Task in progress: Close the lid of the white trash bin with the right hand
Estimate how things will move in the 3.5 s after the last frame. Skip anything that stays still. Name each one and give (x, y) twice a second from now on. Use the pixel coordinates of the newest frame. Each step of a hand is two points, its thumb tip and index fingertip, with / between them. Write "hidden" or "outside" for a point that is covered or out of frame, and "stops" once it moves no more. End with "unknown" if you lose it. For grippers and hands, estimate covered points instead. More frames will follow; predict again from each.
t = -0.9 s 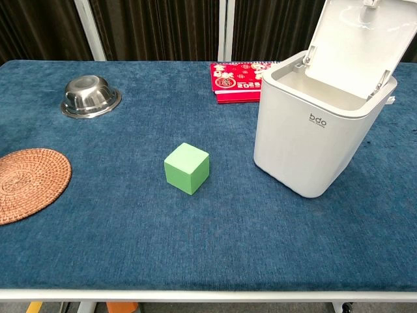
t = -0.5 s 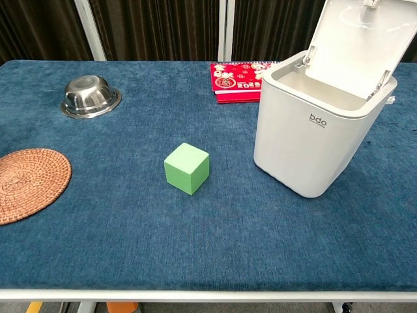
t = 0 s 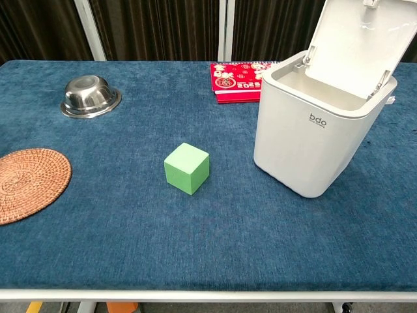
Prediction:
white trash bin lid: (358, 42) (358, 42) (356, 42) (341, 52) (323, 75) (325, 81) (324, 83) (328, 82)
black right robot hand: outside outside outside (416, 124)/(362, 46) (416, 154)/(328, 74) (416, 158)/(327, 86) (414, 173)/(321, 98) outside

